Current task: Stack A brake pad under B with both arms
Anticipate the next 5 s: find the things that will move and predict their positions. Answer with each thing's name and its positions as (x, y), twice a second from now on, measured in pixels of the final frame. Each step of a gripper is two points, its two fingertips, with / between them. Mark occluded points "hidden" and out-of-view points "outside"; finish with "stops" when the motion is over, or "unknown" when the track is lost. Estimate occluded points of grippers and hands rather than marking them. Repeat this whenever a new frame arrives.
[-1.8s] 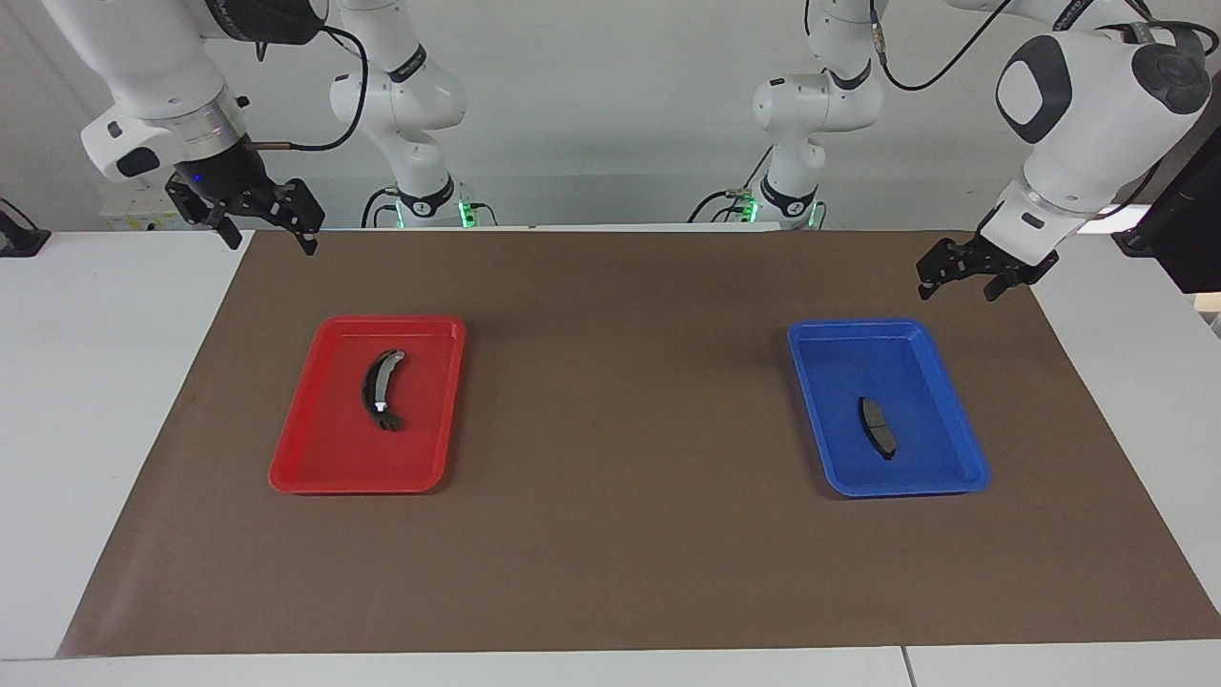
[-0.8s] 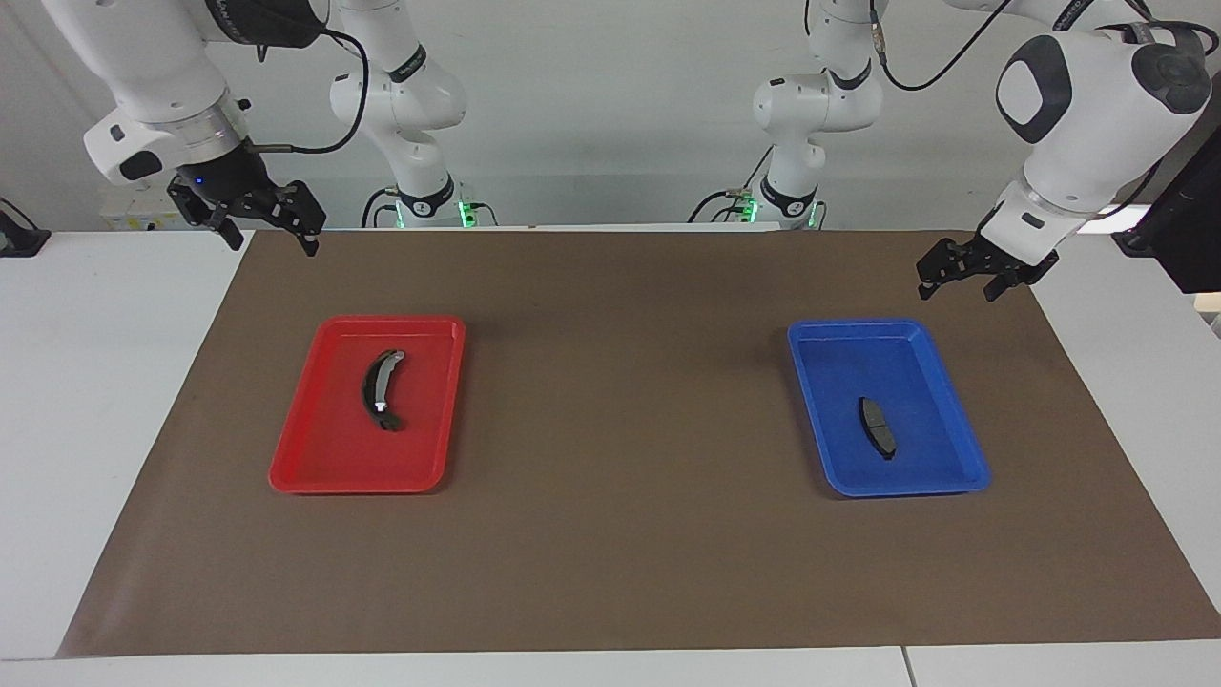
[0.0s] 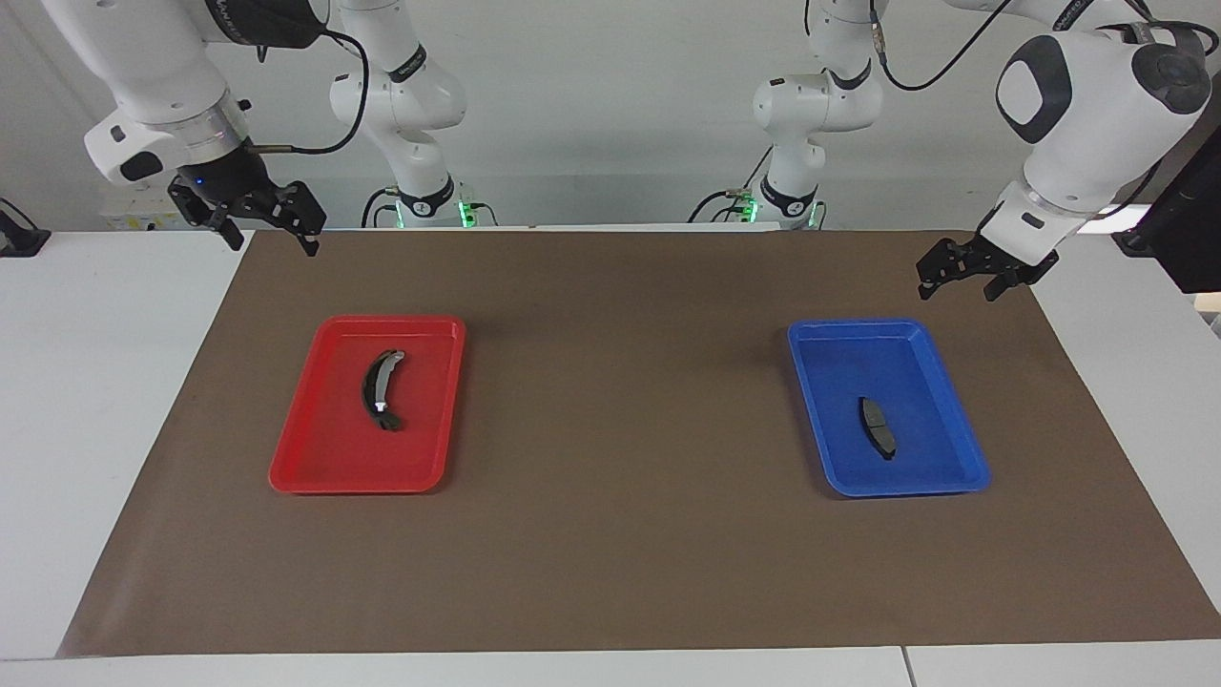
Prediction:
small dark brake pad: (878, 427) (878, 427) (878, 427) (878, 427) (878, 427) (878, 427) (878, 427) (877, 427) (875, 426) (819, 414) (740, 398)
robot's left gripper: (931, 291)/(993, 292) (931, 291)/(993, 292) (931, 291)/(993, 292) (931, 296)/(993, 296) (903, 354)/(960, 355) (867, 413)/(921, 415) (854, 424)/(904, 426) (854, 424)/(898, 425) (866, 425)/(889, 426) (867, 415)/(889, 416) (762, 400)/(786, 403)
robot's right gripper: (239, 244)/(309, 250) (239, 244)/(309, 250) (239, 244)/(309, 250) (239, 244)/(309, 250) (238, 246)/(308, 252) (238, 247)/(309, 252) (238, 247)/(309, 253) (238, 247)/(309, 253) (238, 247)/(309, 253) (238, 247)/(308, 253) (258, 289)/(324, 294)

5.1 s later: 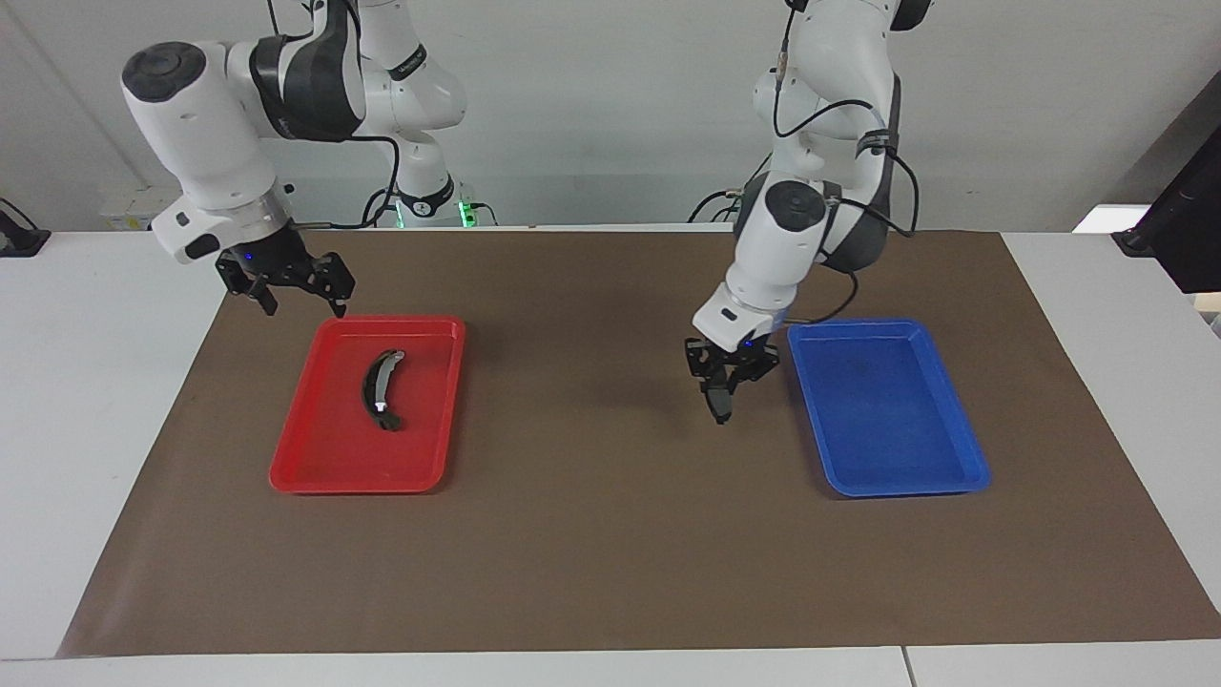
small dark brake pad: (717, 393) (659, 399) (633, 402) stops
curved black and silver brake shoe: (384, 389) (384, 389) (384, 389) (384, 389) (391, 388) (445, 386) (559, 390) (606, 395) (625, 395) stops
robot's left gripper: (709, 388)/(732, 390) (642, 399)/(663, 398) (615, 394)/(650, 393) (688, 396)/(741, 395) (861, 359)/(921, 367) (926, 300)/(991, 310) (928, 281)/(992, 291) (932, 287)/(996, 294) (948, 293)/(1013, 293) stops
robot's right gripper: (272, 309)/(337, 312) (324, 383)/(380, 380) (348, 402)/(400, 396) (357, 402)/(405, 396) (370, 402)/(393, 399) (422, 397)/(447, 394) (544, 400)/(568, 399) (590, 405)/(613, 404) (603, 405)/(626, 405) stops

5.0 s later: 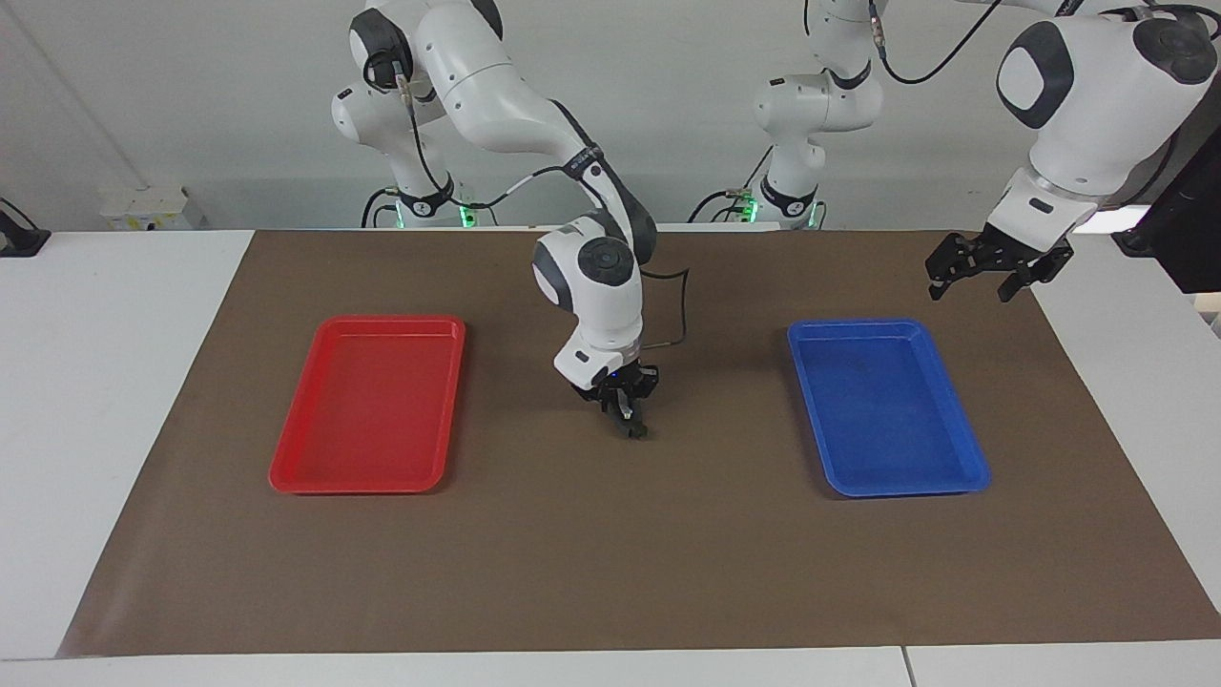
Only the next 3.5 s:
robot's right gripper: (605, 409)/(627, 408) (592, 407)/(641, 405) (543, 408)/(599, 410) (385, 376)/(445, 386) (274, 321)/(338, 332) (214, 247)/(283, 256) (229, 243)/(298, 250) (231, 243)/(300, 250)

